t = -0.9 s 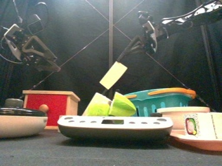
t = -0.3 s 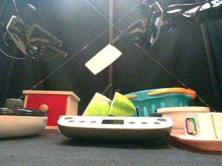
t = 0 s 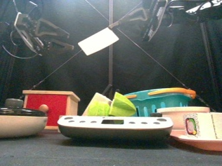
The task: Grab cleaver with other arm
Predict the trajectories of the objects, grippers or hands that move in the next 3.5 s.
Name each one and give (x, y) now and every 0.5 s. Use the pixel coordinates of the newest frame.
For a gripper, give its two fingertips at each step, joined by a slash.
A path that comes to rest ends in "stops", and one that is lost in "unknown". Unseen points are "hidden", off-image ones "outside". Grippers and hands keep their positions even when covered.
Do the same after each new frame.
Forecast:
toy cleaver with black handle: (100, 41) (100, 31) (100, 28) (101, 29) (103, 24) (104, 23) (105, 26) (103, 30)
left gripper: (69, 35)/(73, 48) (79, 29)/(83, 43) (86, 24)/(88, 37) (89, 27)/(89, 37) (89, 24)/(91, 36) (91, 23)/(93, 34) (92, 27)/(93, 31) (91, 30)/(91, 33)
right gripper: (118, 22)/(119, 25) (119, 16)/(121, 19) (120, 15)/(121, 18) (121, 15)/(122, 18) (123, 13)/(123, 16) (124, 12)/(124, 15) (124, 13)/(125, 17) (126, 15)/(124, 24)

